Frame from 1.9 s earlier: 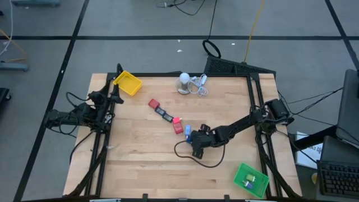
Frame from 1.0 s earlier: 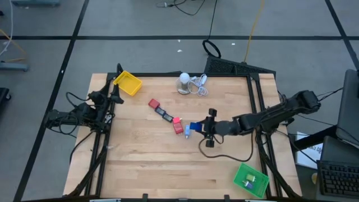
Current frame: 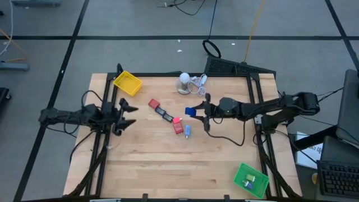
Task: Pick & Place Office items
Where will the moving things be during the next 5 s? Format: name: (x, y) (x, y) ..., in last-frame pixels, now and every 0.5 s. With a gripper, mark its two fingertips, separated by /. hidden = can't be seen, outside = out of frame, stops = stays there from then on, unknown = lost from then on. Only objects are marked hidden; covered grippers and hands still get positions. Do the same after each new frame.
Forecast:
dark blue stamp: (191, 112) (189, 112) (190, 109) (191, 109) (191, 109) (191, 109) (192, 108) (186, 104) (159, 92) (143, 85) hidden
robot's left gripper: (139, 110)/(136, 121) (141, 118)/(136, 129) (149, 107)/(149, 113) (172, 101)/(176, 107) (187, 104)/(192, 110) (189, 106)/(193, 112) (190, 107)/(192, 109) (189, 103)/(190, 104) (164, 88)/(166, 89) (135, 83)/(138, 84) (127, 82)/(130, 82)

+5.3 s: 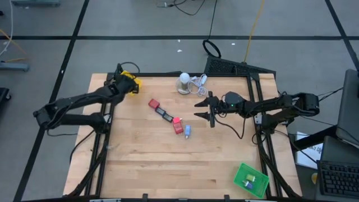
robot's left gripper: (123, 81)/(126, 81) (125, 80)/(127, 81) (122, 80)/(127, 80) (129, 81)/(136, 82) (130, 76)/(135, 79) (138, 91)/(140, 96) stops
robot's right gripper: (194, 113)/(194, 106) (194, 113)/(194, 106) (194, 113)/(194, 106) (194, 113)/(194, 106) (194, 113)/(194, 106) (194, 120)/(193, 113) (190, 132)/(189, 124) (187, 135)/(186, 124) (188, 132)/(187, 121) (187, 133)/(186, 122) (184, 132)/(185, 121)

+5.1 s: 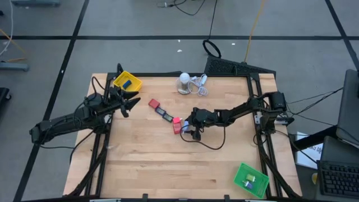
light blue ink bottle: (186, 127) (186, 126) (186, 126) (189, 122) (195, 121) (208, 148) (237, 182) (242, 176) (242, 173) (241, 176) hidden
robot's right gripper: (184, 131)/(185, 121) (184, 130)/(185, 121) (184, 129)/(185, 120) (186, 126)/(187, 117) (193, 126)/(193, 115) (210, 154)/(204, 143) (239, 187)/(231, 177) (241, 180)/(241, 171) (242, 177)/(243, 168) (243, 180)/(245, 169) (240, 189)/(242, 181)

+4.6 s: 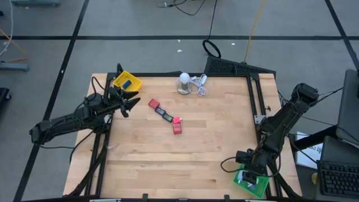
robot's left gripper: (139, 92)/(141, 98) (139, 92)/(141, 98) (139, 92)/(141, 98) (139, 92)/(140, 97) (142, 96)/(143, 101) (150, 107)/(153, 110) (155, 100)/(156, 108) (151, 95)/(153, 103) (151, 90)/(156, 98) (156, 91)/(158, 100) (155, 97)/(157, 106)
robot's right gripper: (243, 180)/(245, 170) (239, 190)/(239, 182) (206, 153)/(206, 139) (195, 132)/(195, 118) (194, 120)/(195, 110) (193, 121)/(195, 110) (193, 121)/(195, 110) (194, 123)/(195, 112) stops

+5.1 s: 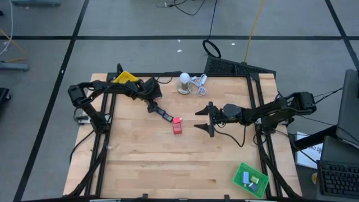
dark red stamp: (155, 98) (153, 98) (152, 99) (151, 99) (158, 99) (165, 98) (175, 107) (182, 108) (185, 111) (187, 114) (189, 118)
robot's left gripper: (153, 96)/(155, 105) (148, 96)/(152, 104) (147, 98)/(151, 106) (148, 98)/(152, 106) (148, 96)/(151, 102) (161, 93)/(163, 100) (174, 100)/(174, 107) (183, 104)/(182, 109) (184, 107)/(184, 112) (186, 111)/(186, 117) (186, 110)/(187, 118)
robot's right gripper: (194, 125)/(194, 114) (194, 125)/(195, 115) (194, 125)/(195, 115) (194, 125)/(195, 115) (194, 125)/(195, 115) (193, 123)/(194, 113) (188, 116)/(191, 107) (186, 115)/(188, 106) (186, 116)/(188, 107) (186, 117)/(187, 107) (186, 116)/(187, 112)

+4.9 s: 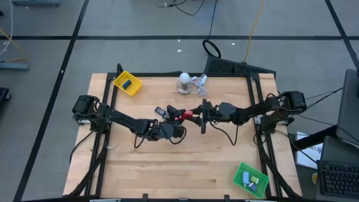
dark red stamp: (187, 114) (199, 131) (218, 152) (247, 180) (254, 181) (254, 177) (251, 177) (250, 180) stops
robot's left gripper: (186, 111)/(186, 117) (182, 114)/(186, 128) (188, 133)/(185, 149) (190, 121)/(189, 136) (190, 117)/(190, 132) stops
robot's right gripper: (186, 116)/(187, 112) (190, 120)/(190, 117) (220, 158)/(217, 153) (246, 182)/(245, 179) (254, 181)/(255, 178) (257, 176)/(258, 173) (251, 177)/(253, 174) (247, 181)/(249, 177) (238, 181)/(237, 177) (219, 163)/(216, 156) (207, 137)/(206, 129)

